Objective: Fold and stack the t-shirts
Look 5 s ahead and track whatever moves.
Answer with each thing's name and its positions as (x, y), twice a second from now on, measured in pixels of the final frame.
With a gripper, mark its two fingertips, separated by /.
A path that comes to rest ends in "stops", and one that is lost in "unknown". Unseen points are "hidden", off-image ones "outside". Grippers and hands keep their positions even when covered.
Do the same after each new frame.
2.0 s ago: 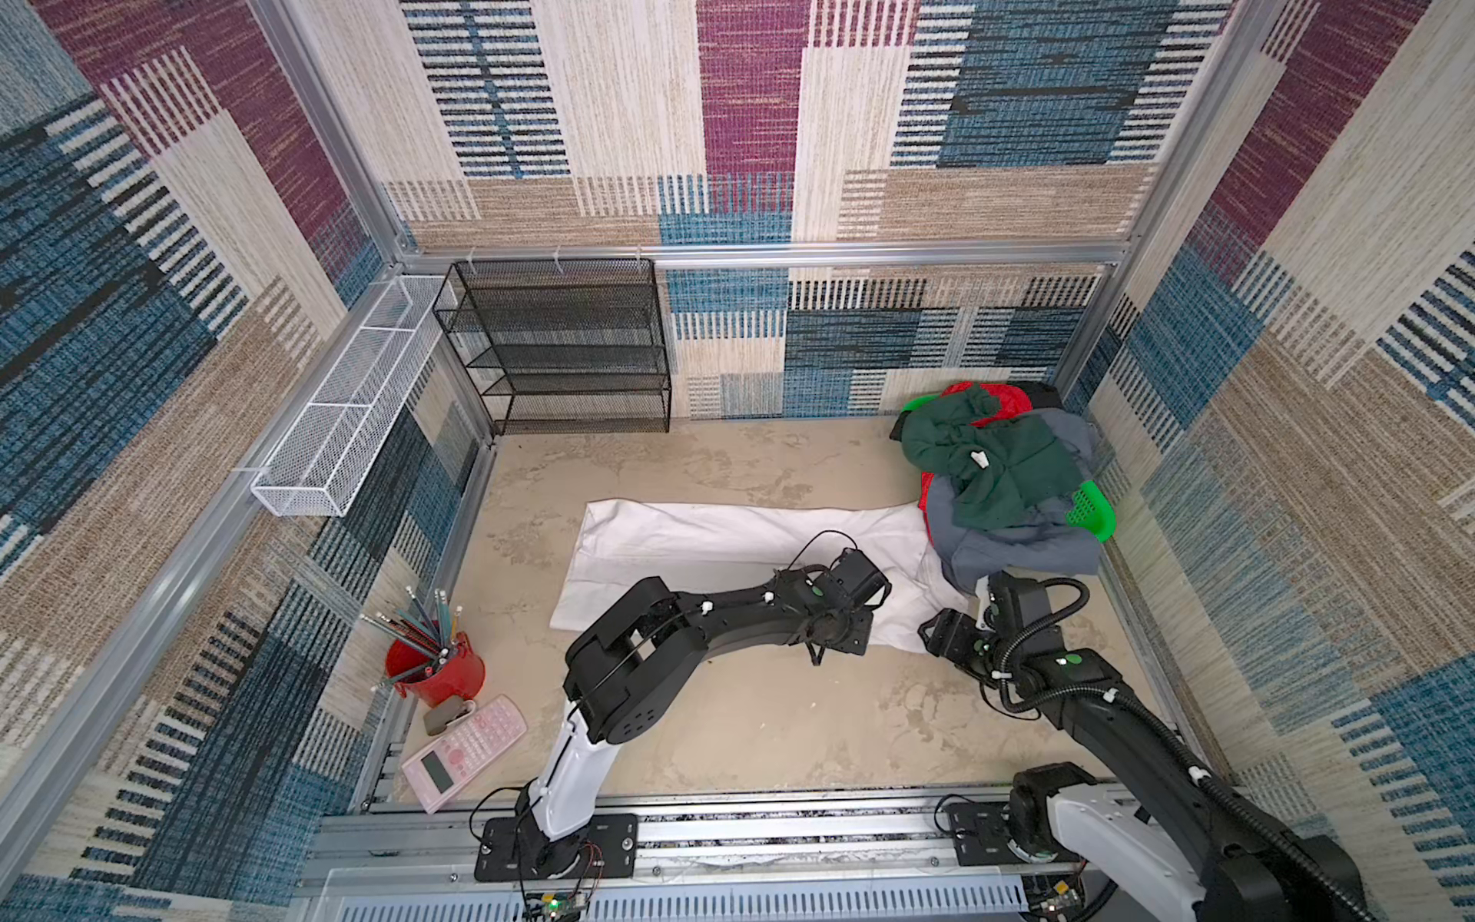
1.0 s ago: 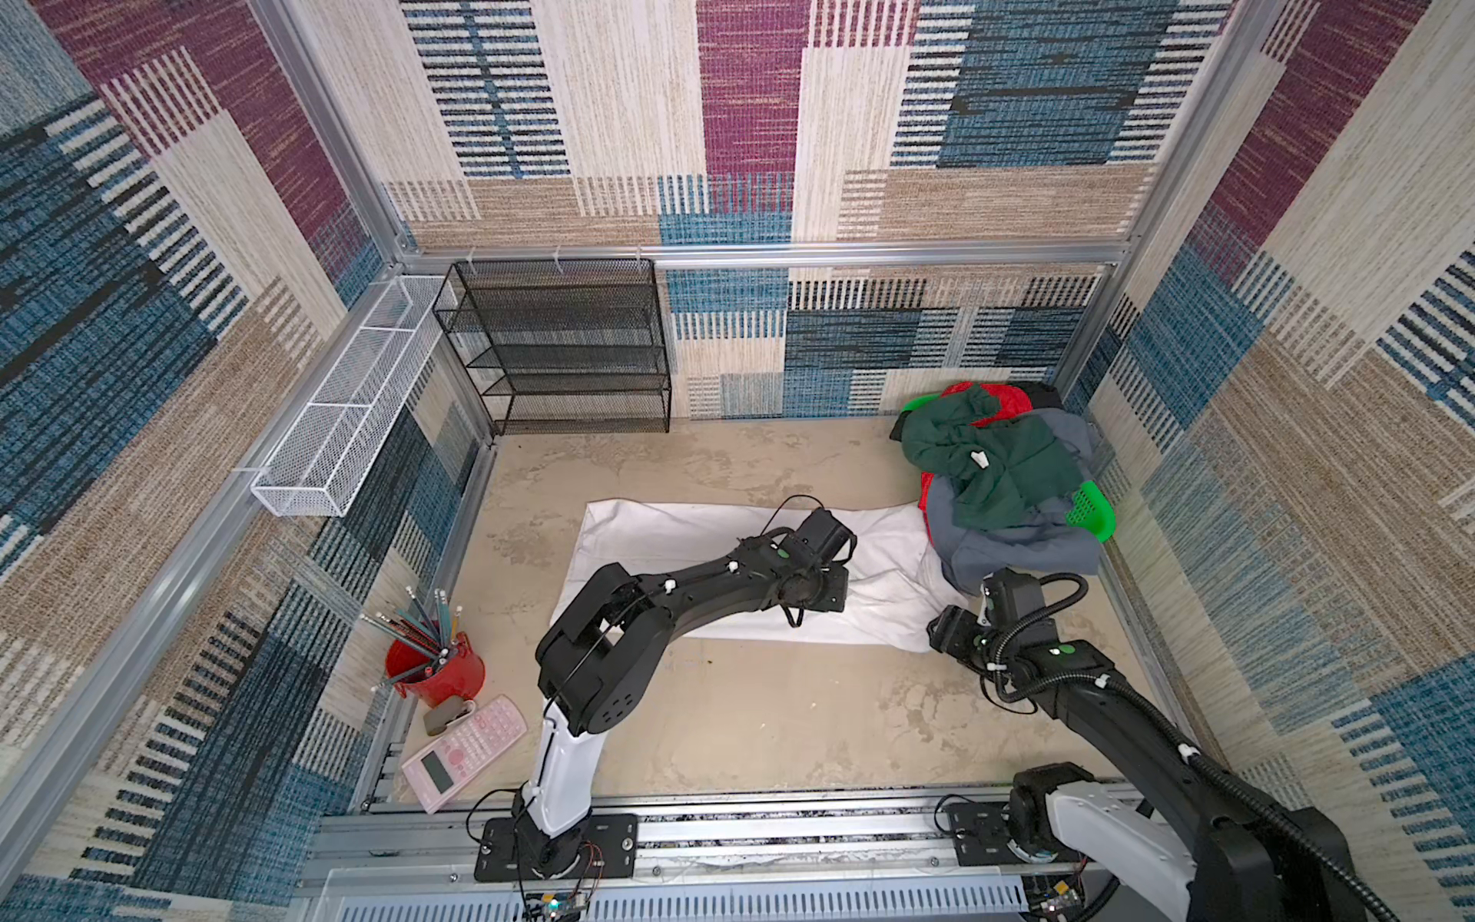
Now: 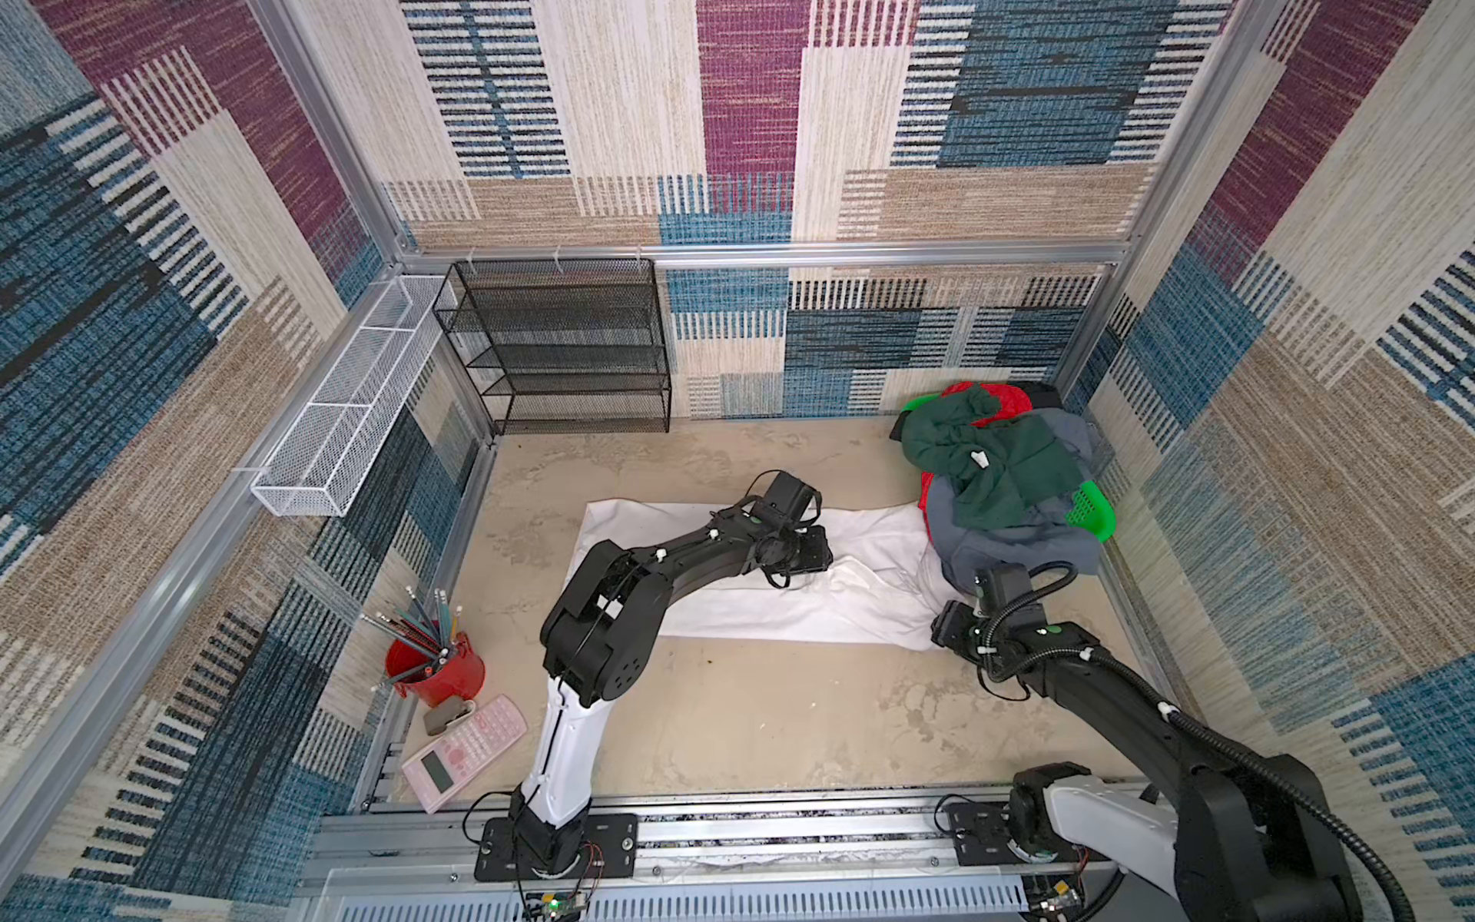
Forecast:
left gripper: (827, 569)/(830, 551) (858, 590)/(868, 568) (896, 611)/(909, 588) (906, 610)/(919, 587) (904, 603)/(916, 582) (902, 609)/(916, 587) (903, 616)/(919, 593) (901, 604)/(917, 583) (900, 583)/(916, 561) (881, 571)/(898, 547) (825, 602)/(841, 575)

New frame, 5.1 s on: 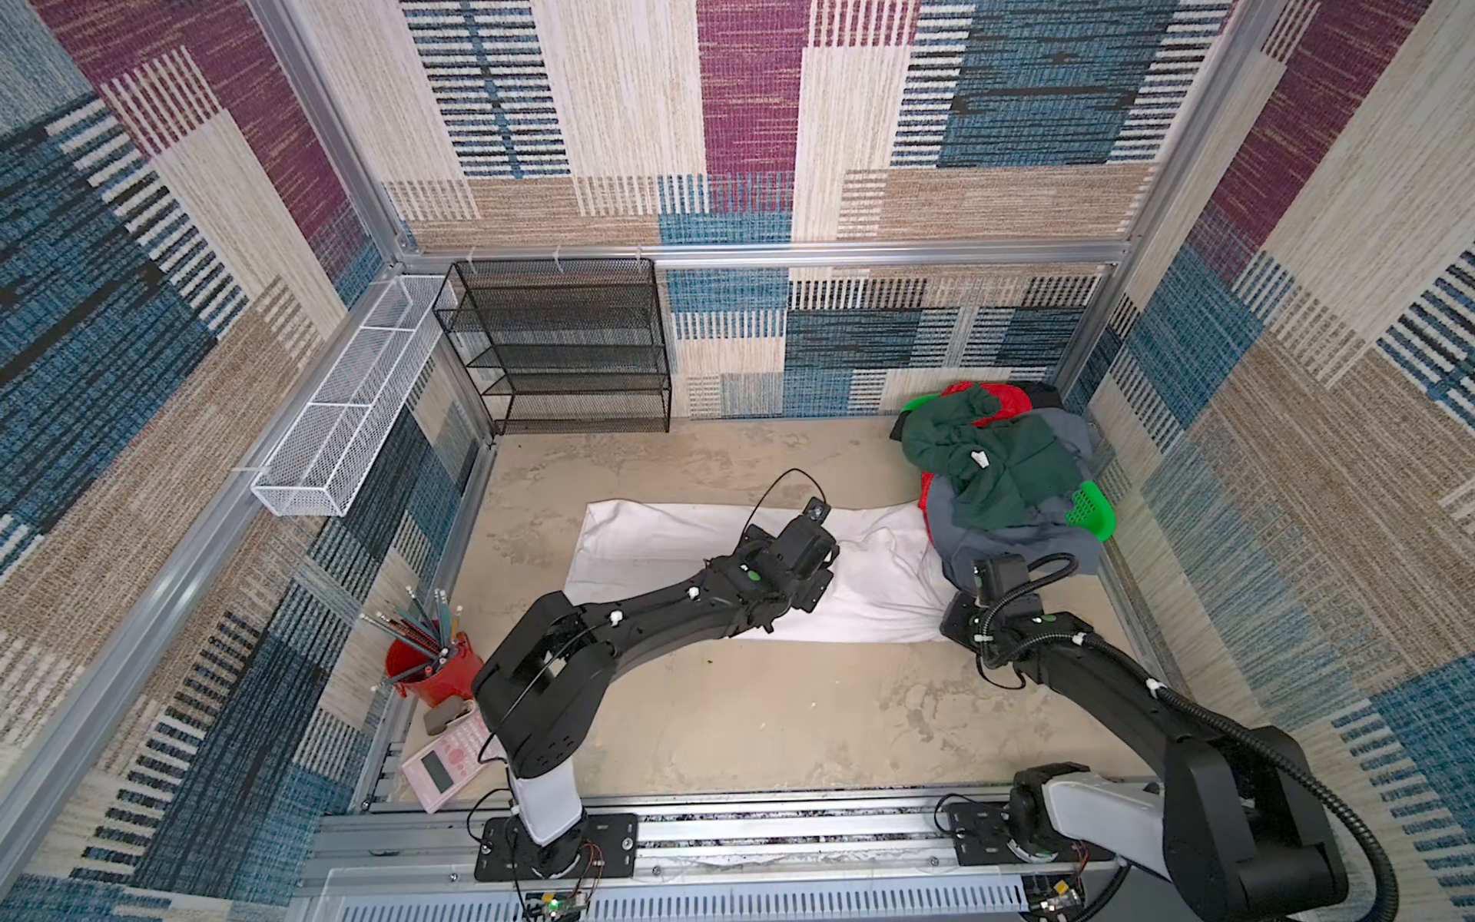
white t-shirt with black print: (758, 574) (766, 574) (767, 574) (765, 574) (745, 559) (718, 536) (705, 528) (705, 528) (705, 528) (707, 539) (714, 581)
left gripper: (814, 609)/(830, 581) (761, 619)/(773, 591) (709, 604)/(715, 576) (702, 614)/(706, 584) (700, 629)/(704, 598) (695, 645)/(698, 612) (687, 640)/(690, 607) (684, 636)/(686, 607) (683, 631)/(685, 604) (694, 645)/(697, 619) (723, 701)/(730, 673)
right gripper: (943, 634)/(943, 625) (948, 618)/(949, 604) (928, 594)/(932, 566) (879, 598)/(882, 570) (848, 571)/(850, 543) (816, 528)/(816, 501) (805, 513)/(804, 483) (833, 526)/(835, 494) (859, 548)/(862, 517) (851, 555)/(851, 528) (842, 543)/(845, 518)

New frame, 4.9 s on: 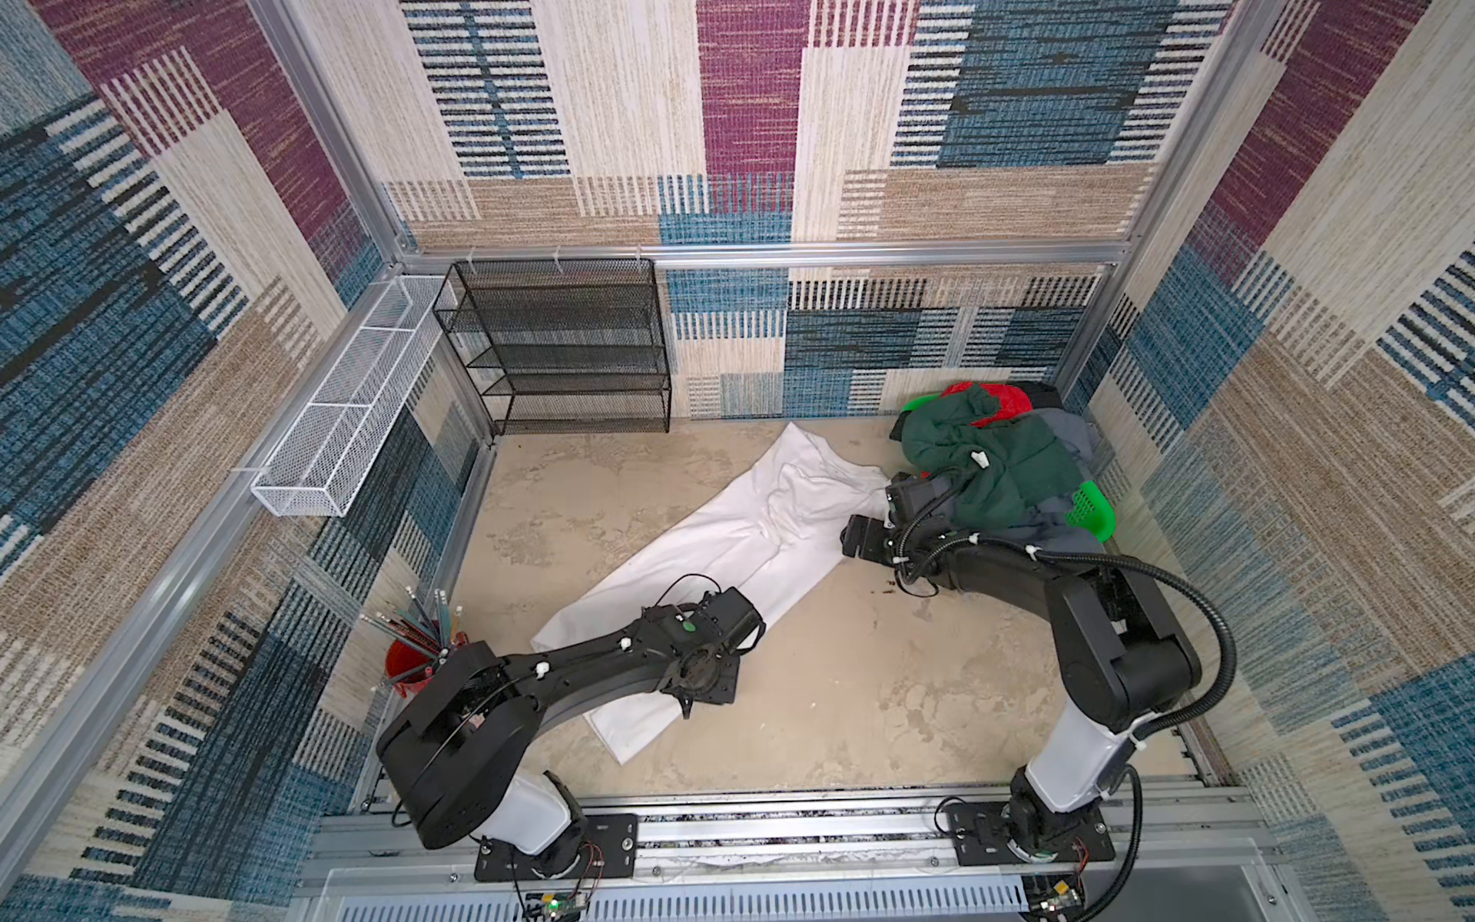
white t-shirt with black print: (714, 581) (714, 581) (724, 579) (724, 579) (724, 579) (726, 577) (733, 575) (744, 581) (752, 587) (761, 592) (758, 600)
left gripper: (728, 701)/(735, 673) (710, 703)/(717, 673) (661, 691)/(661, 662) (657, 686)/(656, 659) (652, 680)/(650, 656) (666, 681)/(666, 658) (697, 692)/(700, 669) (699, 706)/(700, 683) (685, 713)/(685, 690) (671, 719)/(671, 696) (671, 727)/(673, 702)
right gripper: (844, 553)/(846, 528) (837, 516)/(841, 491) (821, 484)/(825, 459) (817, 510)/(820, 485) (813, 536)/(816, 511) (807, 533)/(810, 509) (801, 513)/(805, 489) (807, 549)/(808, 523) (812, 596)/(810, 569) (818, 643)/(811, 615) (796, 693)/(795, 664)

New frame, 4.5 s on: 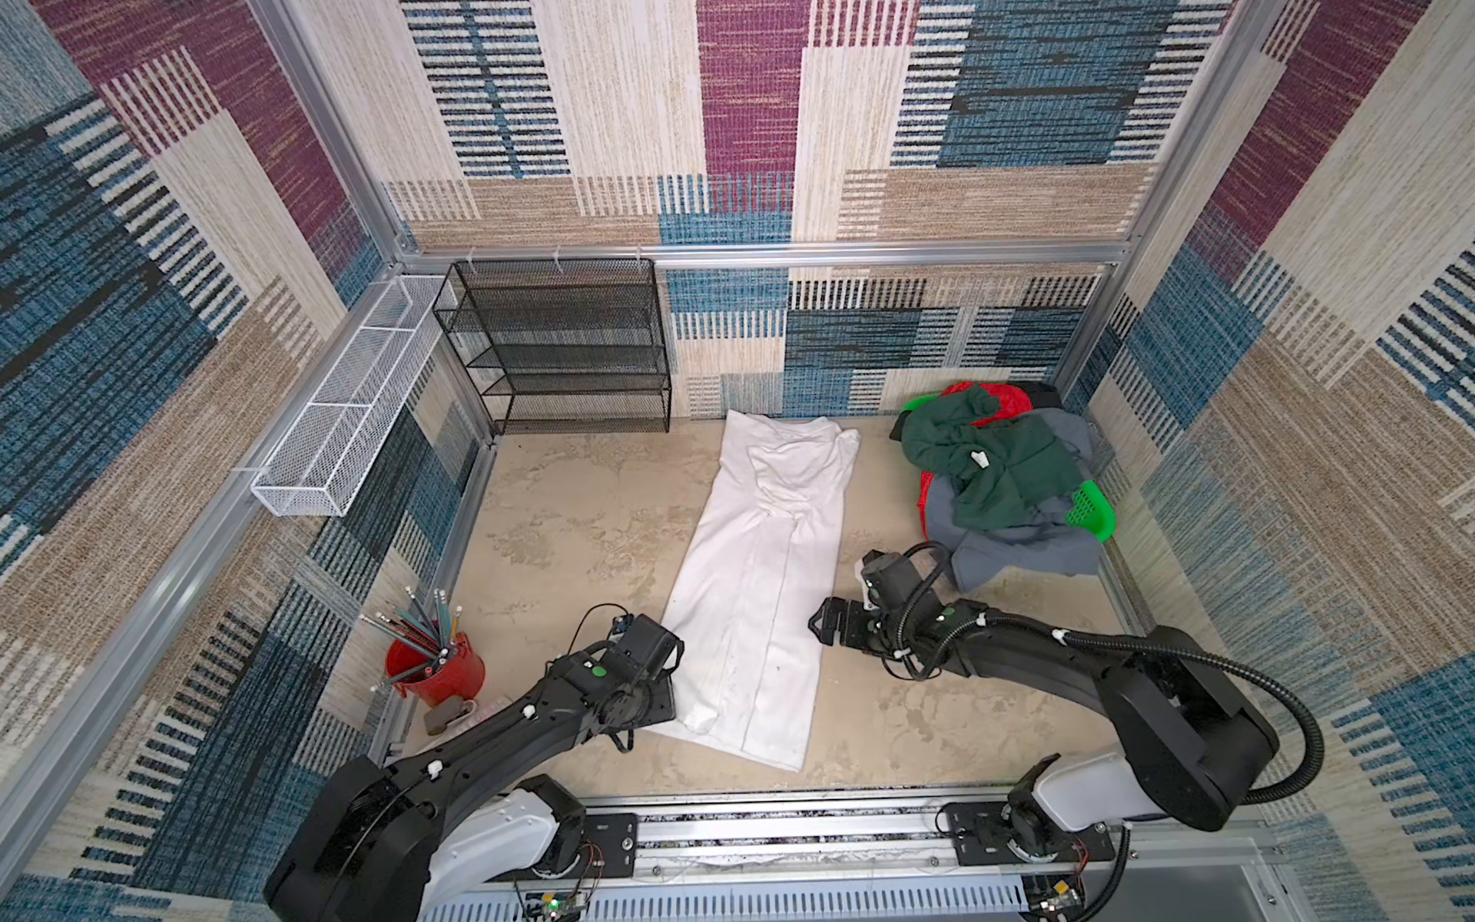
white t-shirt with black print: (761, 592) (758, 600) (756, 609) (756, 609) (756, 609) (758, 604) (765, 594) (770, 584) (770, 576) (772, 555) (772, 543)
left gripper: (671, 719)/(671, 696) (671, 727)/(673, 702) (671, 735)/(675, 708) (671, 742)/(678, 719) (666, 741)/(669, 725) (671, 737)/(671, 726) (689, 730)/(690, 720) (705, 720)/(707, 711) (717, 701)/(717, 691) (721, 659)/(721, 650) (721, 610)/(721, 601)
right gripper: (818, 643)/(811, 615) (796, 693)/(795, 664) (774, 742)/(779, 712) (781, 772)/(781, 745) (793, 779)/(793, 760) (809, 774)/(809, 760) (831, 748)/(831, 736) (846, 722)/(846, 711) (834, 689)/(834, 680) (833, 648)/(833, 638) (838, 603)/(838, 594)

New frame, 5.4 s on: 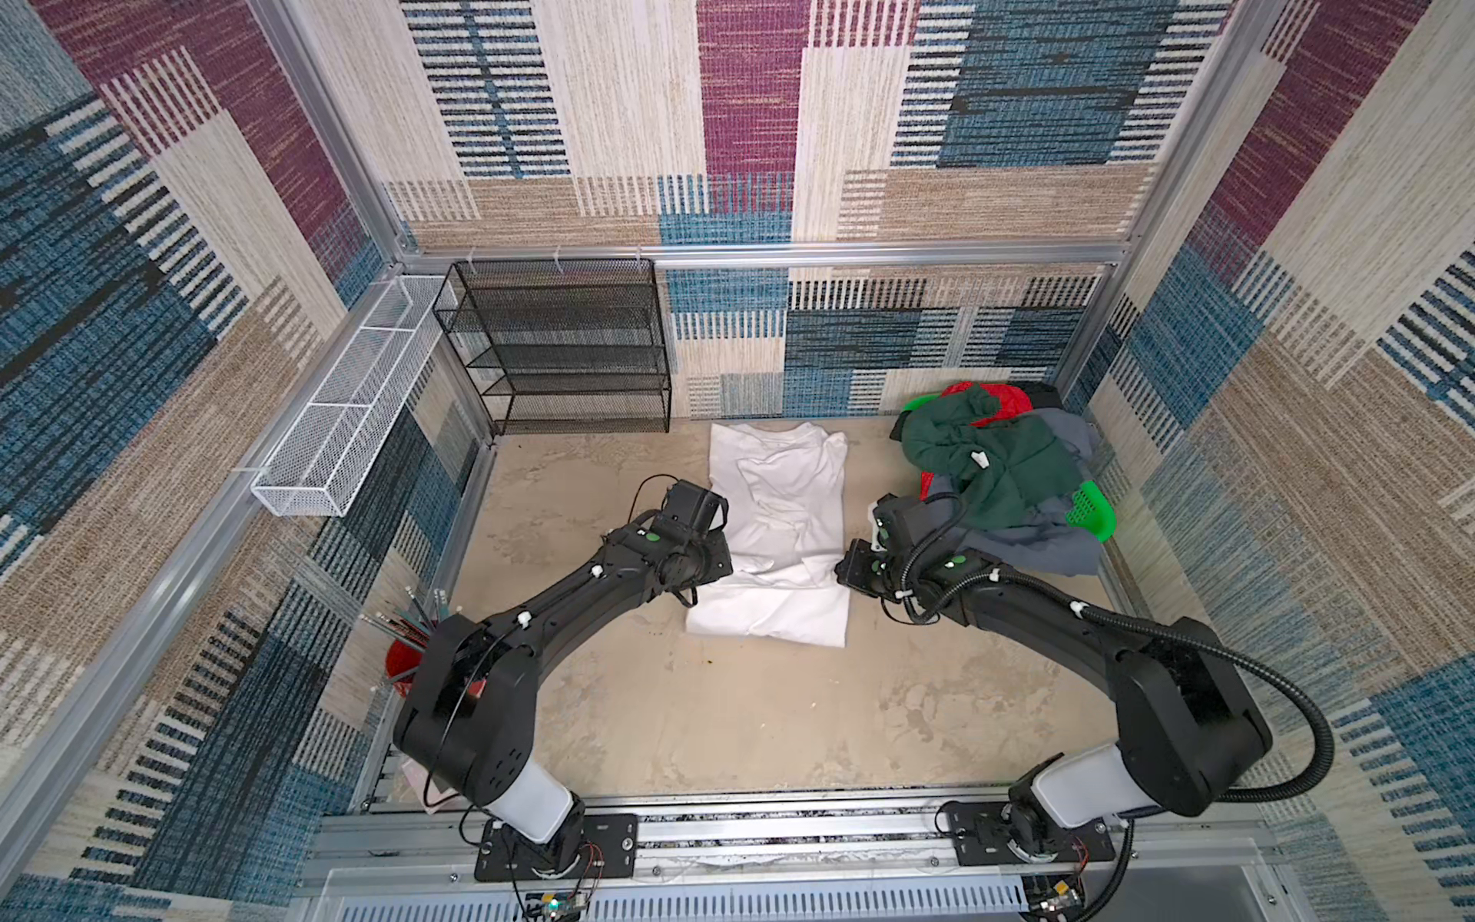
left gripper: (731, 572)/(731, 562) (740, 537)/(740, 528) (744, 519)/(744, 509) (737, 521)/(735, 486) (728, 550)/(724, 515) (726, 560)/(721, 525) (717, 585)/(714, 549) (711, 598)/(707, 563) (708, 605)/(703, 579) (710, 602)/(710, 583) (701, 606)/(701, 597)
right gripper: (837, 574)/(837, 565) (837, 549)/(837, 539) (823, 537)/(823, 528) (832, 553)/(837, 537) (807, 548)/(811, 524) (798, 524)/(799, 497) (806, 502)/(808, 469) (835, 575)/(844, 546) (838, 606)/(851, 582) (818, 606)/(832, 588) (827, 613)/(830, 604)

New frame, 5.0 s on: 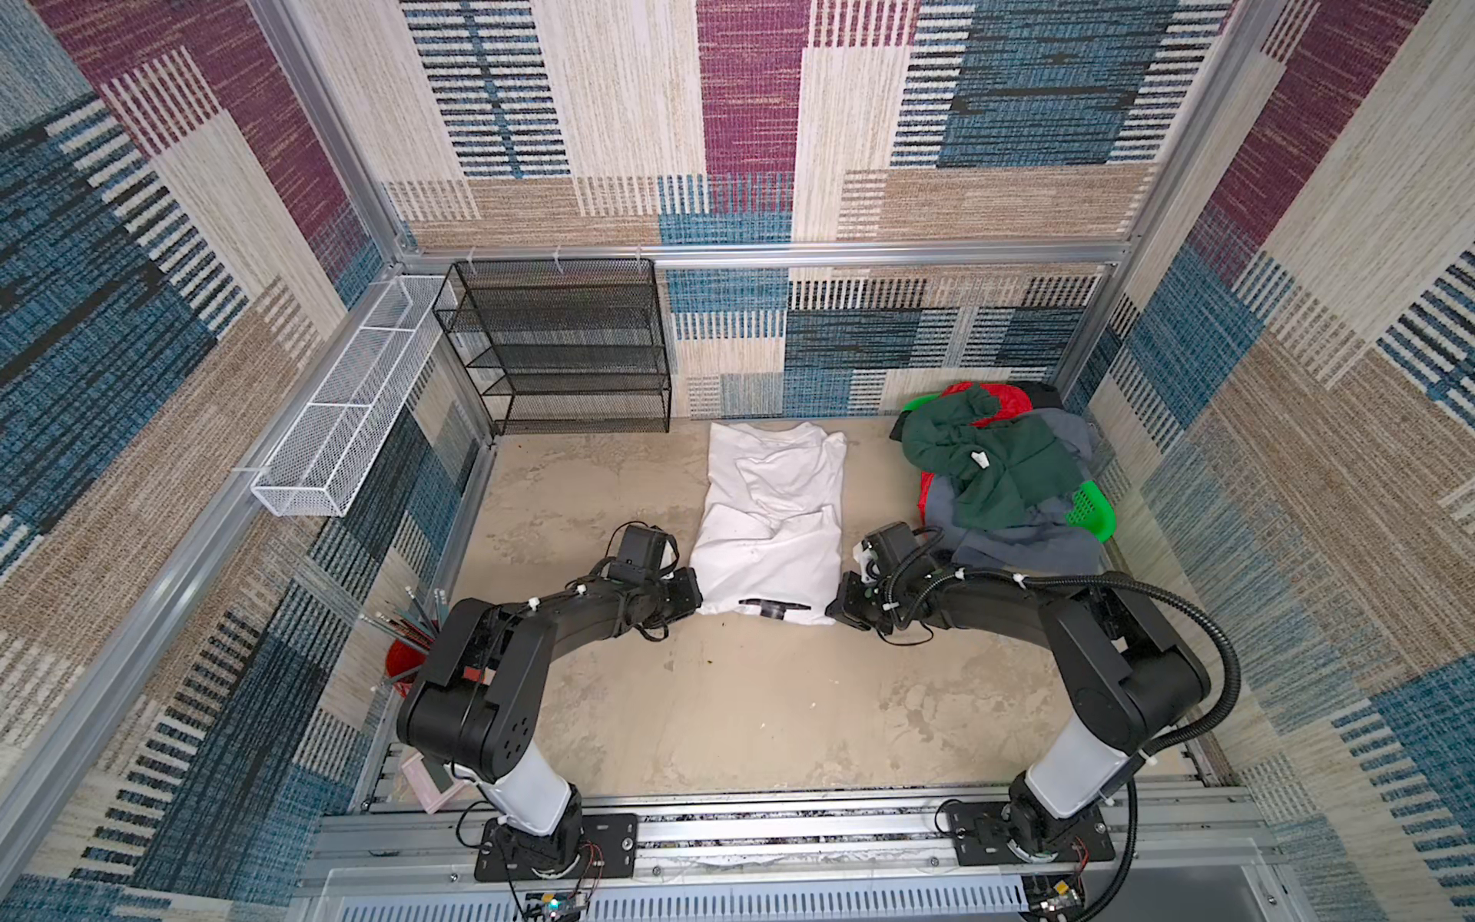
white t-shirt with black print: (770, 526) (770, 535) (767, 562) (772, 581) (774, 585) (777, 583) (779, 579) (777, 569) stops
left gripper: (701, 606)/(701, 597) (710, 602)/(710, 592) (731, 629)/(731, 620) (712, 634)/(712, 625) (707, 616)/(707, 606) (707, 586)/(707, 577) (713, 557)/(713, 548) (718, 536)/(716, 527) (717, 520)/(713, 492) (744, 554)/(739, 517) (762, 572)/(757, 540)
right gripper: (827, 613)/(830, 604) (834, 613)/(834, 604) (844, 602)/(844, 595) (855, 581)/(855, 572) (842, 563)/(842, 553) (836, 545)/(836, 536) (833, 529)/(835, 522) (825, 509)/(829, 500) (825, 503)/(833, 480) (805, 518)/(816, 495) (787, 516)/(802, 497)

